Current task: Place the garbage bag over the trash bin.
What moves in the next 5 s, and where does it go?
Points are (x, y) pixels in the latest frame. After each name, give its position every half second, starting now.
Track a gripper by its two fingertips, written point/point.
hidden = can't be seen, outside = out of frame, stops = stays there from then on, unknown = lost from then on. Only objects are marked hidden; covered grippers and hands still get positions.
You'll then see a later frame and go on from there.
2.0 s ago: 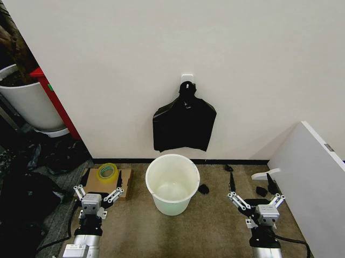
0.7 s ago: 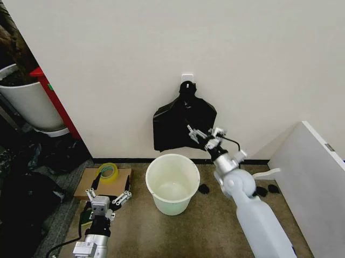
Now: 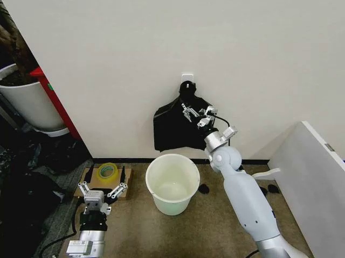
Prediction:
black garbage bag: (184, 123) (184, 123) (186, 123) (186, 126) (184, 144) (182, 149) (185, 137) (186, 137) (188, 137) (189, 136) (190, 136)
robot's left gripper: (94, 167)/(123, 168) (96, 168)/(124, 169) (97, 168)/(125, 169) (99, 168)/(127, 169) (101, 167)/(128, 168) (102, 167)/(129, 169) (129, 147)/(154, 157) (165, 130)/(184, 147) (175, 131)/(191, 146) (182, 139)/(191, 147) (182, 143)/(183, 143)
robot's right gripper: (192, 100)/(181, 99) (187, 99)/(184, 99) (190, 110)/(190, 110) (186, 139)/(186, 139) (178, 193)/(178, 193) (176, 202)/(176, 202) (191, 167)/(191, 167) (198, 163)/(198, 163) (202, 160)/(202, 160) (205, 158)/(205, 159) (207, 156)/(207, 156)

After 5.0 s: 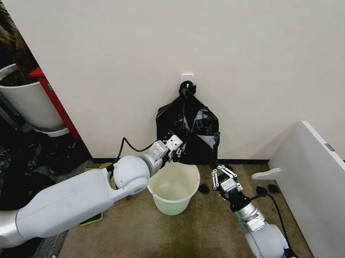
black garbage bag: (190, 136) (185, 136) (172, 135) (169, 134) (169, 134) (170, 134) (178, 140) (177, 158) (176, 169) (175, 173) (175, 178)
robot's left gripper: (182, 143)/(183, 143) (174, 130)/(174, 130) (166, 131)/(166, 131) (165, 132)/(165, 133) (164, 133)/(164, 133) (162, 132)/(163, 132) (161, 142)/(161, 142) (158, 161)/(158, 161) (162, 168)/(162, 168) (160, 177)/(160, 177) (149, 180)/(149, 180)
robot's right gripper: (207, 156)/(207, 156) (216, 153)/(209, 156) (230, 143)/(210, 150) (206, 138)/(189, 146) (197, 141)/(190, 145) (195, 143)/(195, 143) (202, 147)/(202, 147) (204, 166)/(204, 166) (210, 158)/(210, 158) (203, 170)/(203, 170) (209, 192)/(209, 192)

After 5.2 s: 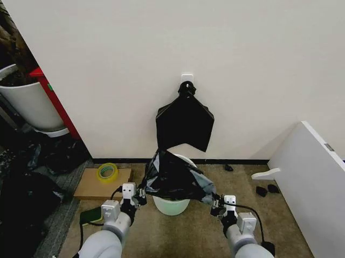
black garbage bag: (175, 180) (173, 188) (171, 193) (170, 196) (169, 197) (167, 196) (171, 194) (171, 194) (169, 197) stops
robot's left gripper: (145, 184)/(145, 184) (139, 199)/(139, 199) (140, 195)/(140, 195) (132, 209)/(143, 210) (118, 202)/(140, 201) (113, 196)/(135, 195) (133, 196)/(153, 196) (123, 180)/(141, 185) (106, 177)/(126, 178) (99, 191)/(124, 194) (102, 196)/(127, 199)
robot's right gripper: (213, 193)/(213, 193) (210, 200)/(210, 200) (210, 199)/(210, 199) (216, 204)/(205, 207) (221, 205)/(199, 211) (221, 193)/(199, 201) (219, 190)/(197, 198) (221, 187)/(199, 195) (229, 165)/(209, 170) (200, 160)/(188, 168) (194, 161)/(187, 166)

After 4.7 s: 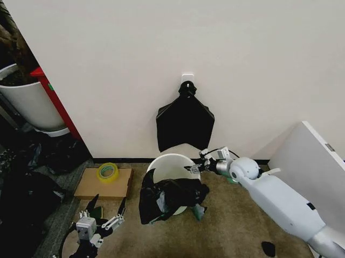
black garbage bag: (169, 197) (170, 196) (174, 194) (183, 190) (191, 186) (186, 184) (176, 186) (169, 188) (165, 193) (165, 196) (165, 196)
white plastic trash bin: (172, 184) (174, 183) (179, 183) (191, 183) (203, 183) (202, 182) (194, 182) (187, 185) (182, 189) stops
robot's left gripper: (98, 196)/(123, 199) (105, 195)/(129, 197) (107, 194)/(131, 197) (109, 191)/(133, 193) (108, 187)/(131, 189) (107, 185)/(130, 188) (103, 184)/(127, 186) (105, 184)/(128, 186) (106, 184)/(129, 186) (106, 183)/(129, 185) (81, 171)/(105, 171)
robot's right gripper: (197, 160)/(185, 167) (192, 163)/(187, 166) (192, 166)/(192, 166) (209, 170)/(208, 170) (229, 174)/(228, 174) (226, 180)/(226, 180) (216, 188)/(216, 188) (209, 190)/(209, 189) (209, 191)/(206, 189) (228, 186)/(213, 177) (183, 190)/(163, 205)

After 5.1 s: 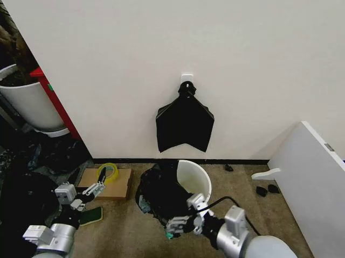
black garbage bag: (165, 196) (165, 196) (165, 196) (164, 194) (166, 191) (170, 188) (171, 188) (172, 188) (172, 187) (171, 186) (170, 184)
robot's left gripper: (79, 169)/(103, 168) (83, 170)/(106, 169) (85, 171)/(109, 169) (87, 170)/(111, 169) (108, 197)/(132, 200) (120, 186)/(142, 189) (145, 194)/(163, 196) (151, 189)/(170, 190) (156, 188)/(174, 188) (157, 191)/(167, 191) (158, 189)/(159, 189)
robot's right gripper: (177, 196)/(157, 214) (160, 192)/(144, 207) (156, 195)/(151, 199) (166, 177)/(166, 177) (186, 170)/(186, 170) (195, 171)/(195, 171) (196, 176)/(196, 176) (200, 178)/(200, 178) (201, 178)/(201, 178) (196, 179)/(196, 179) (196, 179)/(196, 179)

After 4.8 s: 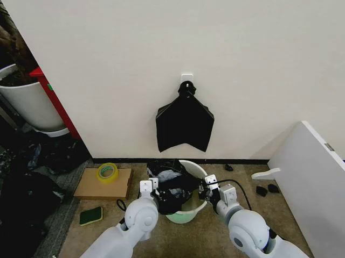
black garbage bag: (170, 184) (169, 183) (170, 175) (169, 177) (168, 179) (168, 183) (169, 187) (170, 188) (170, 187) (169, 186) (171, 183)
white plastic trash bin: (180, 191) (177, 191) (168, 173) (167, 174) (166, 176) (169, 179) (171, 182) (172, 184) (172, 185) (171, 185) (171, 188)
robot's left gripper: (158, 190)/(162, 190) (155, 186)/(156, 186) (144, 174)/(144, 174) (138, 171)/(139, 171) (139, 171)/(139, 171) (140, 172)/(141, 172) (142, 175)/(143, 175) (143, 177)/(143, 177) (143, 177)/(143, 177) (142, 175)/(143, 175) (144, 175)/(144, 175)
robot's right gripper: (197, 179)/(197, 179) (195, 179)/(195, 179) (203, 176)/(203, 176) (206, 184)/(205, 184) (203, 169)/(192, 180) (197, 173)/(187, 195) (184, 172)/(180, 191) (176, 175)/(175, 187) (174, 181)/(174, 183) (167, 181)/(167, 182) (183, 146)/(183, 146)

